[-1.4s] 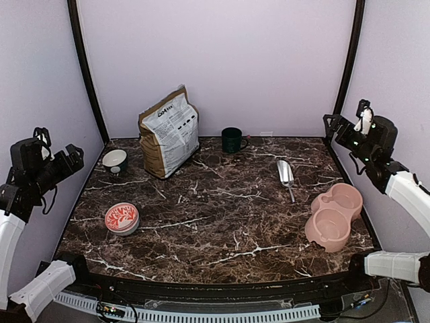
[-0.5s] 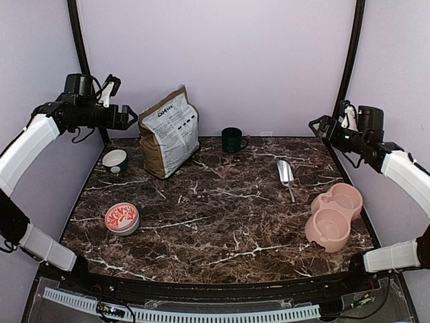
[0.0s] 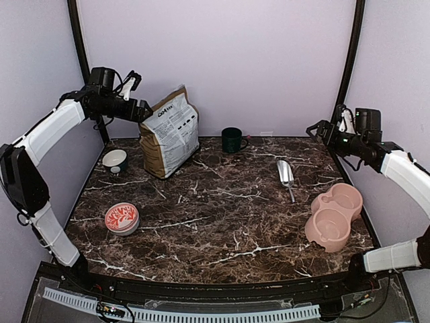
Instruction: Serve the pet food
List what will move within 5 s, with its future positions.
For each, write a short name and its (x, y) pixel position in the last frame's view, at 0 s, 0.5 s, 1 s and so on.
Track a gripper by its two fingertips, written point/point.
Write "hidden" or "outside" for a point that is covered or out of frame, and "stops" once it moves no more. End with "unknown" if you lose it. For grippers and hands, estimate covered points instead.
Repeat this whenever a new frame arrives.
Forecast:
brown and white pet food bag: (169, 134) (171, 134) (173, 135) (173, 139) (171, 147) (169, 151) (169, 151) (170, 153) (172, 156) (174, 159) (175, 161)
robot's left gripper: (135, 110)/(153, 114) (145, 110)/(155, 112) (157, 109)/(157, 110) (167, 115)/(167, 115) (162, 124)/(162, 124) (148, 92)/(166, 95) (160, 113)/(172, 116) (165, 118)/(166, 118) (169, 119)/(169, 119) (175, 124)/(176, 124) (174, 119)/(178, 118)

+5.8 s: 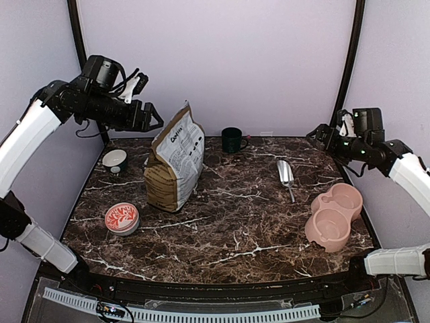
brown and white pet food bag: (175, 161) (175, 161) (182, 167) (191, 175) (201, 182) stops
robot's left gripper: (144, 125)/(163, 125) (151, 133)/(169, 135) (170, 141)/(171, 141) (186, 146)/(186, 146) (197, 156)/(198, 156) (181, 113)/(195, 111) (184, 135)/(196, 136) (187, 140)/(195, 141) (188, 144)/(198, 145) (190, 145)/(200, 146) (194, 151)/(204, 152)
robot's right gripper: (307, 137)/(327, 150) (304, 140)/(324, 152) (304, 141)/(324, 154) (299, 142)/(318, 153) (297, 143)/(315, 153) (290, 138)/(308, 148) (262, 141)/(282, 148) (234, 132)/(253, 142) (230, 126)/(251, 135) (220, 127)/(236, 137) (210, 123)/(220, 131)

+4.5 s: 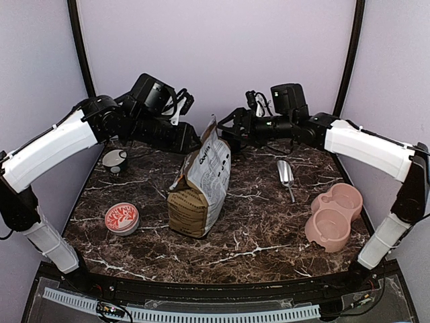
robot's left gripper: (191, 145)/(200, 146) (195, 151)/(204, 152) (194, 151)/(203, 152) (187, 143)/(196, 144) (191, 132)/(202, 132) (189, 135)/(200, 136) (183, 137)/(194, 138) (186, 135)/(197, 136) (189, 135)/(200, 135) stops
robot's right gripper: (218, 126)/(234, 136) (208, 124)/(218, 132) (207, 128)/(210, 131) (213, 133)/(214, 134) (214, 141)/(216, 142) (209, 122)/(218, 129) (207, 126)/(209, 129) (206, 126)/(211, 131) (206, 126)/(212, 131) (208, 127)/(210, 130) (209, 130)/(210, 131)

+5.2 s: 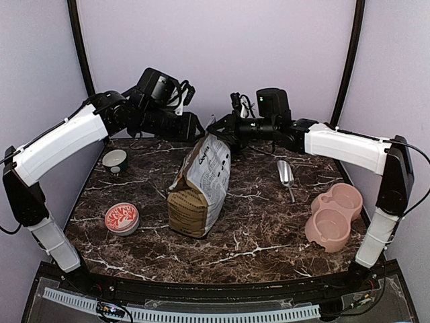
robot's left gripper: (193, 134)/(203, 134) (197, 132)/(206, 132) (200, 132)/(204, 132) (203, 134)/(204, 134) stops
robot's right gripper: (208, 130)/(210, 131) (208, 130)/(210, 132) (208, 131)/(210, 133) (209, 130)/(216, 136) (220, 121)/(226, 129) (211, 127)/(215, 132) (209, 127)/(211, 130) (209, 129)/(209, 129) (209, 129)/(209, 130) (209, 130)/(209, 130) (212, 130)/(212, 131)

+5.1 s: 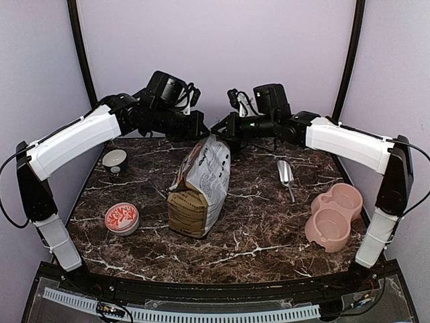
robot's right gripper: (214, 131)/(214, 131) (222, 142)/(222, 143) (212, 122)/(219, 130) (208, 125)/(213, 132) (208, 130)/(208, 130) (210, 130)/(210, 130) (222, 144)/(223, 144) (225, 116)/(234, 123) (209, 124)/(215, 132) (207, 126)/(208, 127) (206, 127)/(207, 127)

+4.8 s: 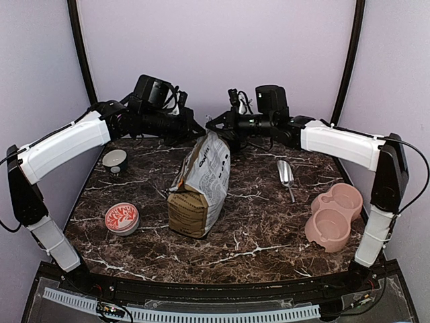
robot's left gripper: (205, 135)/(206, 135) (202, 135)/(202, 135) (198, 134)/(199, 134) (200, 136)/(200, 136) (207, 138)/(207, 138) (209, 141)/(210, 141) (211, 143)/(211, 142) (210, 144)/(211, 144) (208, 143)/(209, 143) (207, 142)/(208, 142) (213, 145)/(213, 145)
robot's right gripper: (207, 127)/(207, 127) (209, 128)/(210, 128) (231, 150)/(231, 150) (222, 143)/(234, 147) (214, 131)/(226, 142) (211, 136)/(220, 146) (212, 132)/(218, 138) (213, 135)/(213, 135) (221, 138)/(222, 138) (244, 149)/(251, 147) (220, 128)/(230, 137)

